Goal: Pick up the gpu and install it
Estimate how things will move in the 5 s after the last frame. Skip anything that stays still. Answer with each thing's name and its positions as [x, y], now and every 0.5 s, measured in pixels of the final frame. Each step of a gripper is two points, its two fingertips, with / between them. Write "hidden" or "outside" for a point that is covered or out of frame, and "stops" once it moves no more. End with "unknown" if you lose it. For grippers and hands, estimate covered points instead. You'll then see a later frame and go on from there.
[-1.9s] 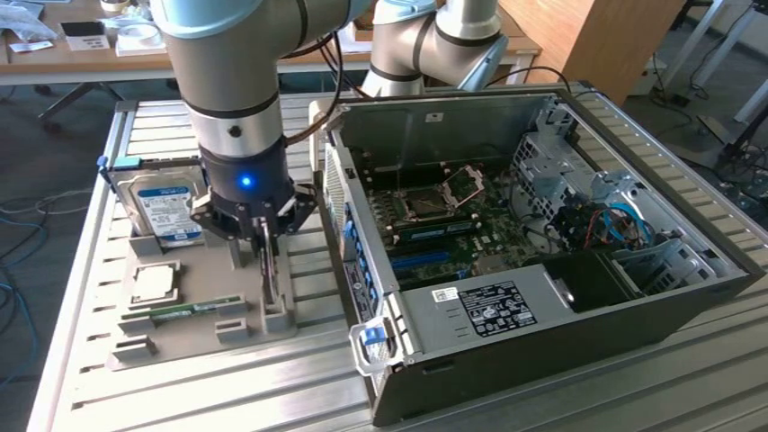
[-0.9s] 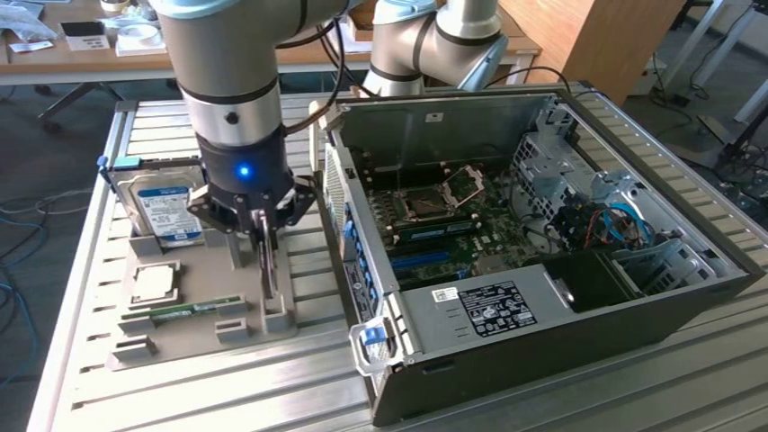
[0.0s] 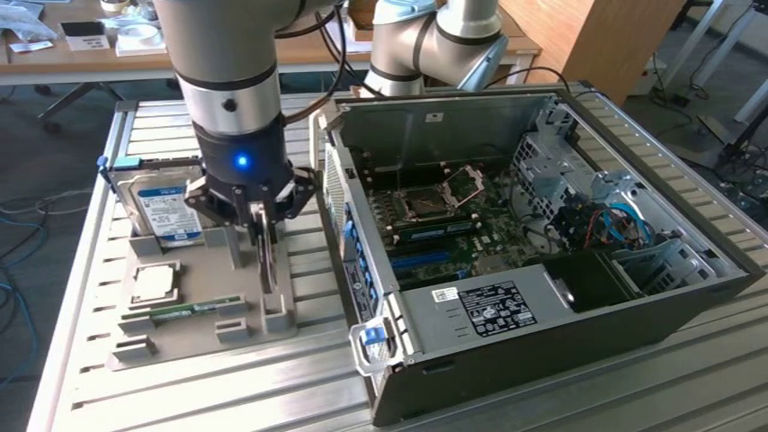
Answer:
graphics card: [265, 250] [264, 245] [264, 241] [263, 237] [262, 233] [261, 228] [260, 223] [260, 219] [259, 213] [257, 206] [256, 198]
gripper: [273, 237]/[258, 239] [272, 233]/[257, 235] [271, 229]/[257, 231] [271, 225]/[256, 227] [270, 222]/[255, 224] [269, 218]/[254, 219] [269, 214]/[253, 215] [268, 210]/[253, 211] [267, 204]/[251, 206] [266, 198]/[250, 199] [265, 191]/[249, 192]

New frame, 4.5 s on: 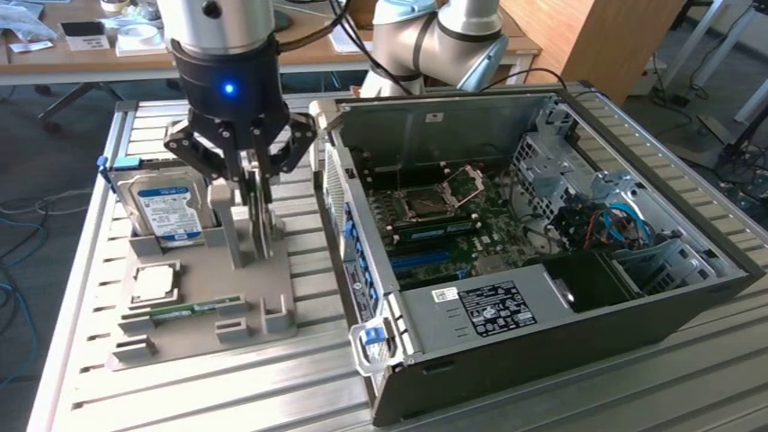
graphics card: [257, 206] [256, 198] [255, 189] [253, 177] [251, 166] [249, 152] [247, 139] [245, 127] [250, 124] [256, 124] [262, 123]
gripper: [266, 198]/[250, 199] [265, 191]/[249, 192] [264, 181]/[247, 183] [262, 171]/[245, 172] [260, 161]/[242, 162] [259, 149]/[240, 150] [257, 137]/[238, 138] [255, 127]/[236, 128] [255, 126]/[236, 127] [269, 125]/[250, 126] [274, 124]/[256, 125]

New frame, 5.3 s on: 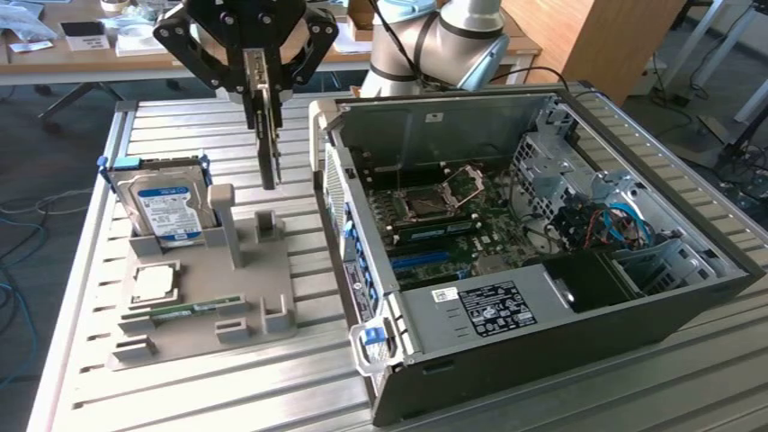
graphics card: [265, 122] [274, 122] [283, 121] [291, 121] [300, 120] [314, 119] [332, 118] [349, 118] [364, 118] [379, 117] [391, 116]
gripper: [274, 124]/[256, 125] [277, 124]/[258, 125] [283, 123]/[264, 124] [292, 122]/[274, 124] [306, 121]/[288, 122] [322, 120]/[304, 121] [339, 118]/[322, 119] [355, 117]/[338, 118] [369, 116]/[352, 117] [382, 115]/[365, 116] [392, 114]/[376, 115]

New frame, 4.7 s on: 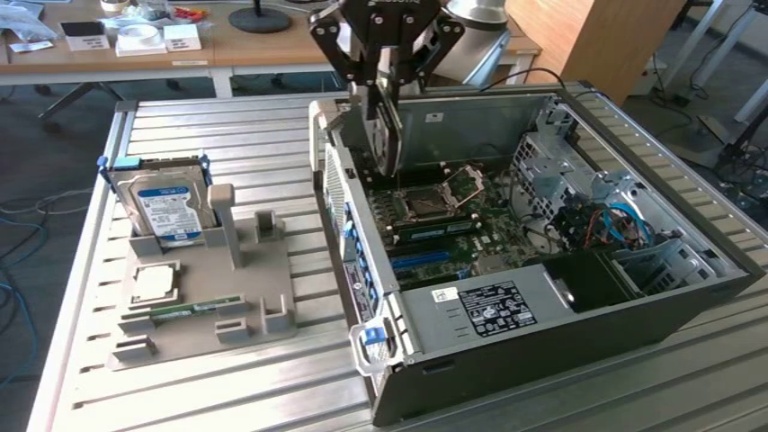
graphics card: [385, 116] [395, 116] [403, 115] [408, 115] [412, 114] [418, 114] [418, 114] [420, 114] [421, 114] [426, 113] [433, 113]
gripper: [386, 114]/[370, 115] [396, 114]/[379, 115] [403, 113]/[387, 114] [409, 112]/[393, 113] [414, 112]/[399, 113] [419, 112]/[403, 113] [419, 112]/[404, 113] [419, 112]/[404, 113] [422, 111]/[406, 112] [427, 111]/[412, 112] [433, 110]/[418, 111]

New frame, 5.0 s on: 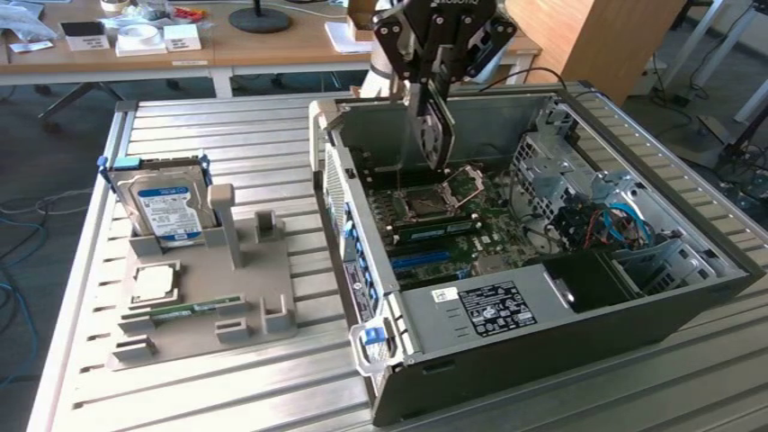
graphics card: [433, 113] [438, 112] [442, 112] [444, 112] [446, 112] [447, 112] [449, 112] [450, 112] [451, 112] [454, 112] [460, 111]
gripper: [433, 110]/[418, 111] [440, 110]/[425, 111] [443, 110]/[428, 110] [445, 109]/[430, 110] [447, 109]/[432, 110] [448, 109]/[433, 110] [450, 109]/[435, 110] [450, 109]/[436, 110] [452, 109]/[437, 110] [456, 108]/[441, 109] [462, 108]/[448, 109]

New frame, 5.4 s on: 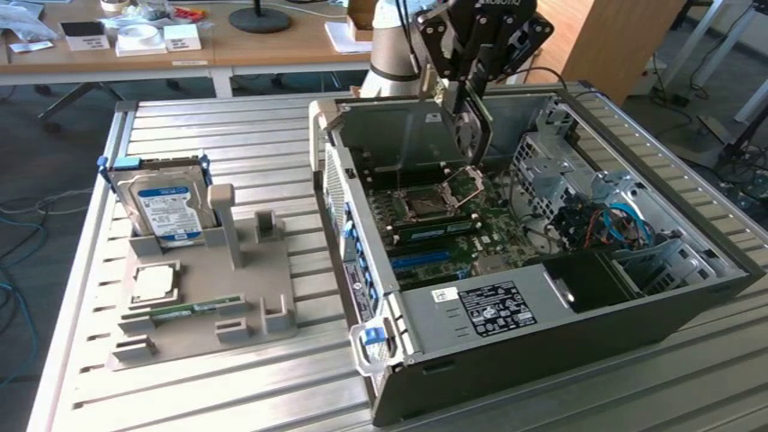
graphics card: [466, 110] [472, 110] [476, 110] [478, 110] [479, 110] [481, 110] [481, 110] [481, 110] [482, 110] [484, 110] [495, 109]
gripper: [468, 107]/[453, 108] [475, 107]/[460, 107] [479, 106]/[464, 107] [480, 106]/[466, 107] [481, 106]/[467, 107] [483, 106]/[469, 107] [483, 106]/[469, 107] [484, 106]/[470, 107] [484, 106]/[470, 107] [486, 106]/[472, 106] [492, 105]/[478, 106]

